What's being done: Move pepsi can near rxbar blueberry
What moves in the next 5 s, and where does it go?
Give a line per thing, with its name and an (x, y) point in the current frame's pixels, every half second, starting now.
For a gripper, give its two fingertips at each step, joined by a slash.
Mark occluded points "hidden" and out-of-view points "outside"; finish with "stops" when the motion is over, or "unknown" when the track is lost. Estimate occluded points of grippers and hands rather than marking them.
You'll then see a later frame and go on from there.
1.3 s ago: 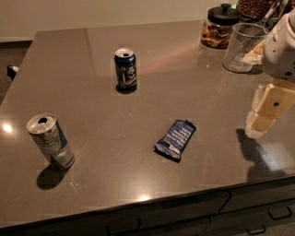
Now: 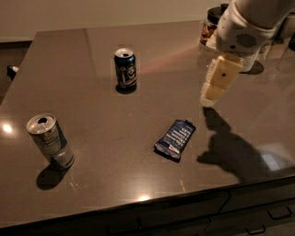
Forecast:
dark blue Pepsi can: (126, 69) (126, 69) (126, 69) (126, 69) (126, 69) (126, 69) (126, 68) (129, 66) (140, 64) (153, 67) (168, 79)
robot gripper: (206, 103)/(207, 44) (181, 94)/(188, 43) (156, 85)/(169, 41) (138, 84)/(153, 43) (125, 83)/(141, 46) (118, 80)/(133, 48) (119, 74)/(130, 51) (122, 68)/(130, 52) (132, 67)/(140, 50) (146, 70)/(153, 52) (161, 82)/(169, 61)

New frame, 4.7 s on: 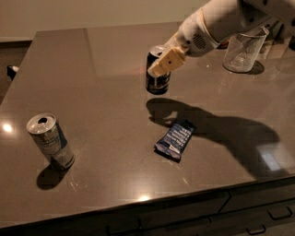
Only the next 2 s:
dark blue Pepsi can: (159, 70) (170, 82) (177, 93) (177, 95) (177, 97)
robot gripper: (152, 73)/(159, 54) (164, 85)/(171, 65) (172, 96)/(180, 74) (171, 98)/(179, 76) (171, 100)/(178, 77)

